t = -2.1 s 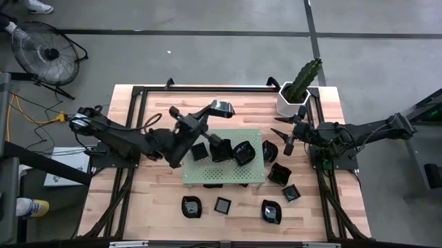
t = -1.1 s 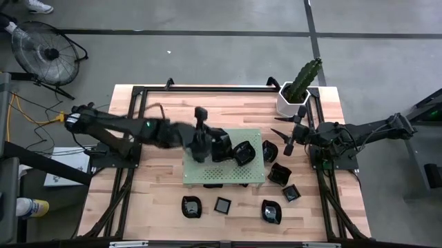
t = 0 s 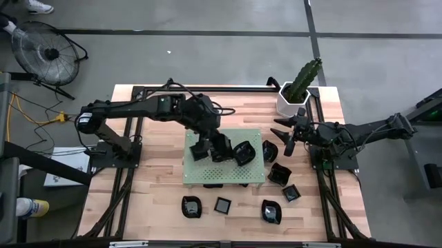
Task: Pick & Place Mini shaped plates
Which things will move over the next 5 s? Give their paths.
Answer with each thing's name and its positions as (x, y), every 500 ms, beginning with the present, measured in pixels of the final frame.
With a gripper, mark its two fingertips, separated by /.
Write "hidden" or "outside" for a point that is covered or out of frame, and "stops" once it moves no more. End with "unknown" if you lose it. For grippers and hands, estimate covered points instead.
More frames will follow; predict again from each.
robot's left gripper: (221, 135)/(221, 135) (223, 138)/(223, 138) (221, 139)/(221, 139) (219, 138)/(219, 138) (219, 137)/(219, 139) (220, 136)/(220, 139) (220, 136)/(220, 141) (221, 137)/(219, 145) (222, 135)/(218, 142) (221, 135)/(218, 142) (207, 133)/(204, 141)

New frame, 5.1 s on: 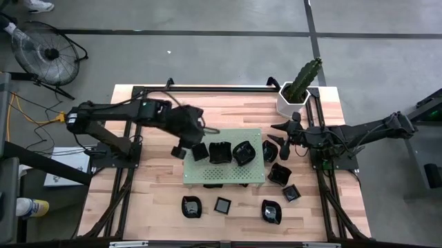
robot's left gripper: (205, 135)/(201, 143) (194, 142)/(191, 150) (180, 141)/(179, 149) (171, 145)/(170, 153) stops
robot's right gripper: (267, 135)/(270, 127) (271, 127)/(275, 121) (277, 129)/(282, 125) (275, 140)/(281, 136) (277, 148)/(284, 145) (276, 150)/(283, 147) (275, 151)/(282, 149) (275, 152)/(281, 150) (278, 151)/(279, 151) (278, 149)/(278, 149) (285, 147)/(285, 147)

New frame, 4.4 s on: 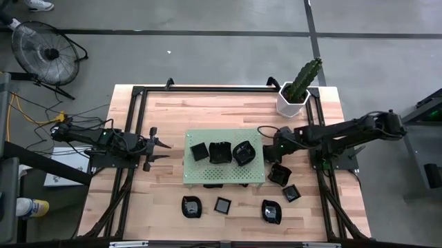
black rounded plate: (271, 154) (274, 152) (278, 150) (276, 149) (266, 146) (256, 144) (249, 143) (247, 146) (245, 148) (245, 150) (245, 152)
robot's left gripper: (171, 148)/(170, 155) (171, 148)/(170, 155) (171, 146)/(170, 153) (171, 145)/(170, 152) (171, 144)/(170, 151) (171, 143)/(171, 151) (171, 142)/(171, 150) stops
robot's right gripper: (278, 150)/(278, 150) (284, 148)/(284, 148) (286, 146)/(286, 146) (288, 142)/(288, 142) (280, 134)/(280, 134) (265, 140)/(265, 140) (256, 146)/(256, 146) (252, 149)/(252, 149) (257, 154)/(257, 154) (257, 150)/(257, 150) (258, 150)/(258, 150)

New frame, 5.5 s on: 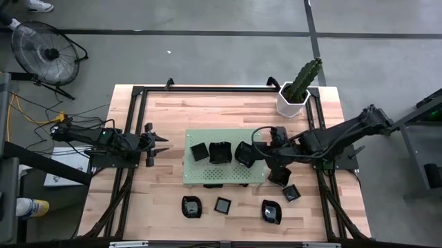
robot's right gripper: (256, 149)/(261, 149) (281, 142)/(287, 140) (283, 151)/(287, 146) (282, 169)/(284, 165) (280, 169)/(282, 164) (279, 172)/(282, 165) (279, 172)/(283, 166) (280, 171)/(282, 167) (279, 170)/(281, 166) (284, 173)/(286, 168) (282, 175)/(283, 173)

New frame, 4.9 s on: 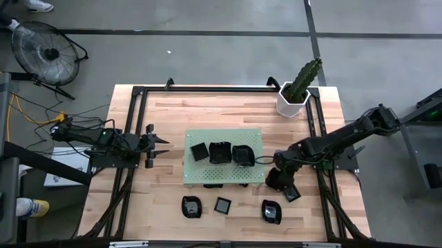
black wavy square plate: (277, 179) (277, 180) (277, 180) (277, 180) (277, 180) (277, 181) (277, 183) (280, 178) (285, 158) (263, 147) (230, 144)
robot's right gripper: (282, 175)/(283, 172) (284, 176)/(285, 175) (282, 179)/(284, 174) (282, 178)/(285, 173) (281, 178)/(283, 174) (282, 177)/(283, 176) (283, 178)/(283, 178) (288, 174)/(288, 174) (292, 155)/(292, 155) (272, 144)/(272, 144) (240, 145)/(240, 145)

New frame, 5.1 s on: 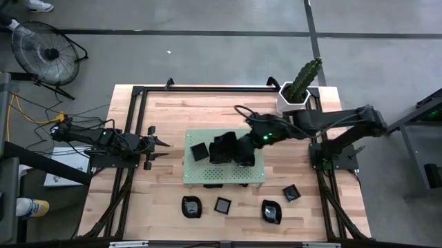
black wavy square plate: (226, 143) (219, 139) (219, 145) (221, 150) stops
robot's right gripper: (238, 145)/(238, 145) (230, 140)/(230, 140) (231, 148)/(231, 148) (232, 151)/(232, 151) (233, 151)/(233, 151) (232, 152)/(234, 151) (253, 152)/(254, 151) (282, 158)/(283, 157) (291, 175)/(293, 173) (302, 183)/(304, 180) (299, 190)/(303, 187)

